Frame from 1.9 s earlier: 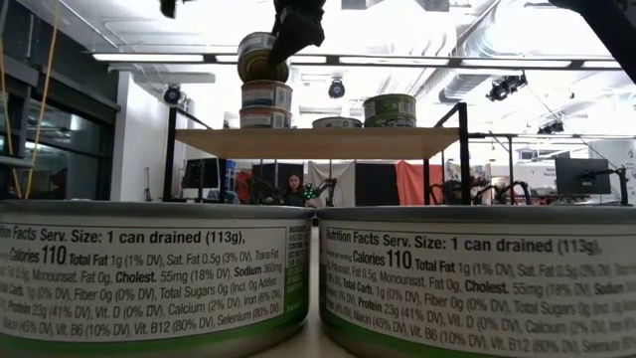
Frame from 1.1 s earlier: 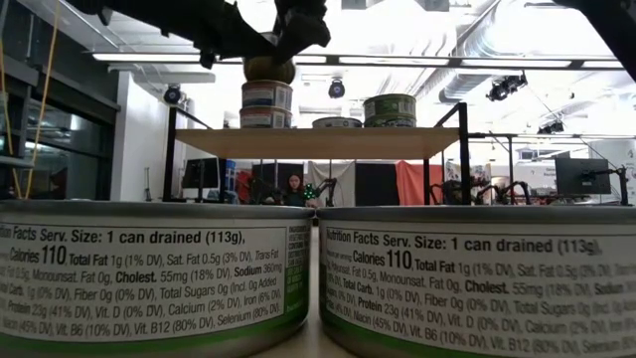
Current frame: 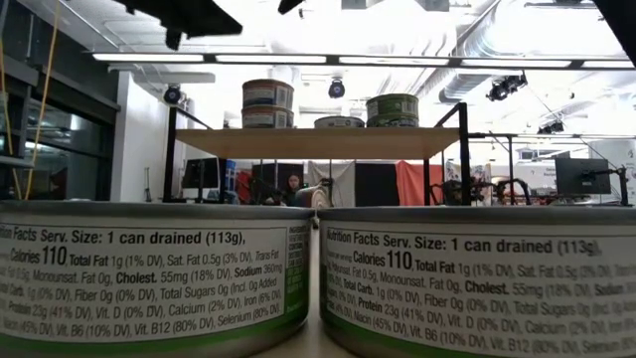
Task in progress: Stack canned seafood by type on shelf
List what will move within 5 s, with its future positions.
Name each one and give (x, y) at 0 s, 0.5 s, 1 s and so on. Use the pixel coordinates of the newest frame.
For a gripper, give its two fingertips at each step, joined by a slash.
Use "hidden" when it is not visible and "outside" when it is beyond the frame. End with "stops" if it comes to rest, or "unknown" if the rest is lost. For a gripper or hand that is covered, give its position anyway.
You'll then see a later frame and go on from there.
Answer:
blue and pink seafood can: (313, 204) (294, 205) (289, 205) (283, 206) stops
wooden shelf with black frame: (317, 155) (317, 155) (317, 155) (317, 155) (317, 155) (317, 155) (317, 155) (317, 155) (317, 154) (310, 149) (294, 137)
robot's left gripper: (244, 29)/(244, 29) (230, 0)/(230, 0) (209, 2)/(209, 2) (245, 68)/(245, 68) (295, 80)/(295, 80) (232, 11)/(232, 11) (207, 34)/(207, 34) (200, 46)/(200, 46) (221, 51)/(221, 51) (254, 54)/(254, 54) outside
robot's right gripper: (279, 11)/(283, 8) outside (373, 6)/(377, 15) (404, 48)/(411, 56) (386, 71)/(393, 79) (318, 113)/(321, 117) (289, 138)/(298, 148) (361, 141)/(368, 144) (396, 170)/(396, 170) (395, 167)/(395, 167) (349, 150)/(349, 150)

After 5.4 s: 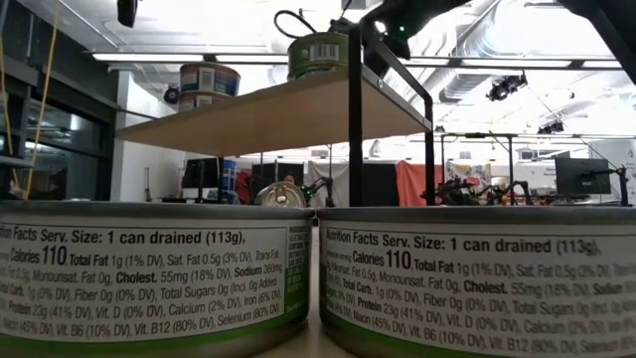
robot's left gripper: outside outside (196, 2)/(196, 2) (198, 6)/(198, 6) (198, 8)/(198, 8) (199, 7)/(199, 7) (198, 10)/(198, 10) (196, 16)/(196, 16) stops
robot's right gripper: (319, 141)/(319, 141) (277, 152)/(285, 161) (278, 175)/(291, 186) (288, 177)/(290, 181) (290, 186)/(284, 185) (283, 201)/(280, 197) (290, 204)/(290, 204) (303, 191)/(303, 191) (268, 167)/(268, 167) (253, 157)/(253, 157) (247, 171)/(247, 171)

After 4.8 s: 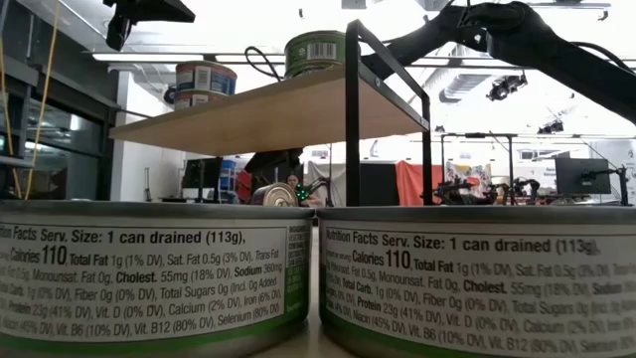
blue and pink seafood can: (274, 206) (290, 205) (306, 204) (318, 204) (322, 204) (330, 204) (342, 203) stops
robot's right gripper: (245, 169)/(245, 169) (259, 177)/(259, 177) (282, 189)/(282, 189) (284, 166)/(284, 166) (294, 182)/(294, 182) (308, 195)/(308, 195) (343, 203)/(343, 203) (366, 169)/(366, 169) (380, 137)/(380, 137) (341, 135)/(334, 133) (337, 139)/(347, 143)

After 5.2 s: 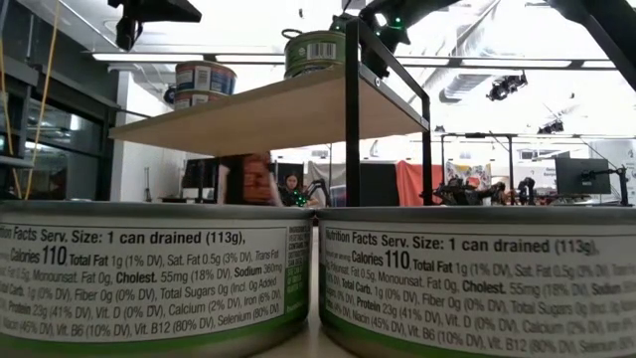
blue and pink seafood can: (347, 203) (347, 203) (347, 203) (347, 203) (347, 203) (348, 203) (350, 203) (336, 134) (266, 40) (231, 14) (222, 44)
robot's left gripper: (202, 17)/(202, 17) (217, 27)/(217, 27) (228, 8)/(228, 8) (230, 27)/(230, 27) (230, 27)/(230, 27) (230, 27)/(230, 27) (230, 28)/(230, 28) (230, 29)/(230, 29) outside outside outside
robot's right gripper: (331, 136)/(347, 143) (331, 136)/(346, 142) (324, 148)/(356, 159) (324, 175)/(359, 184) (322, 191)/(358, 198) (317, 192)/(352, 197) (330, 203)/(350, 205) (329, 127)/(341, 131) (268, 37)/(267, 31) (233, 16)/(233, 4) (220, 42)/(221, 26)

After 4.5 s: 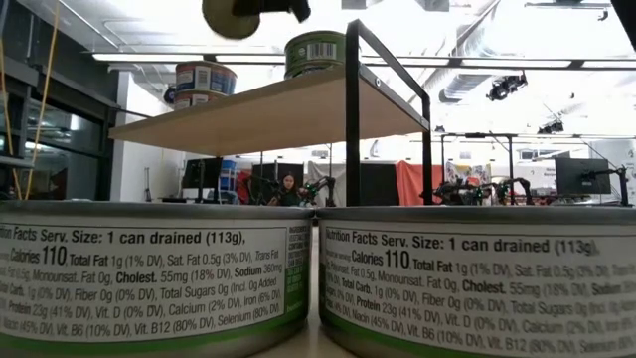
blue and pink seafood can: (232, 11) (224, 44) (209, 39) (211, 45) (205, 43) (215, 41) (212, 45) (206, 51) stops
robot's left gripper: outside outside outside outside (218, 12)/(218, 12) (217, 25)/(217, 25) (206, 25)/(206, 25) (205, 18)/(205, 18) outside outside outside
robot's right gripper: (234, 8)/outside (222, 46)/(223, 29) (206, 41)/(211, 24) (217, 62)/(225, 47) (205, 48)/(219, 39) (213, 38)/(225, 32) (201, 31)/(214, 29) (210, 25)/(227, 23) outside outside outside

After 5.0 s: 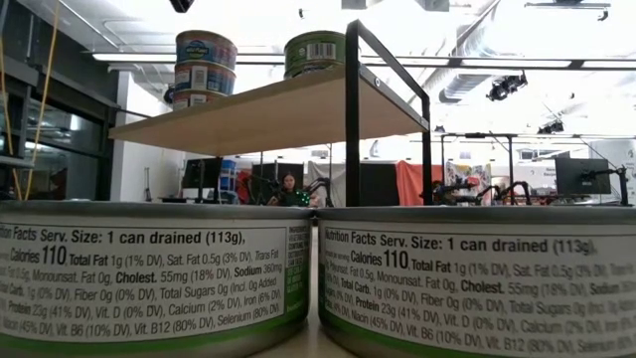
blue and pink seafood can: (206, 51) (206, 51) (206, 51) (219, 53) (233, 56) (236, 57) (236, 57) (248, 57) (276, 55) (286, 55) (287, 55)
wooden shelf with black frame: (277, 127) (277, 127) (277, 127) (282, 134) (286, 140) (287, 141) (287, 141) (302, 144) (338, 148) (349, 150) (350, 150)
robot's left gripper: outside outside outside outside outside outside outside outside outside outside (148, 126)/(148, 126)
robot's right gripper: outside outside (312, 1)/(312, 1) (363, 62)/(363, 62) (396, 97)/(396, 97) (392, 85)/(392, 85) (406, 79)/(406, 79) (441, 92)/(441, 92) (488, 111)/(488, 111) (463, 86)/(463, 86) (408, 51)/(408, 51)

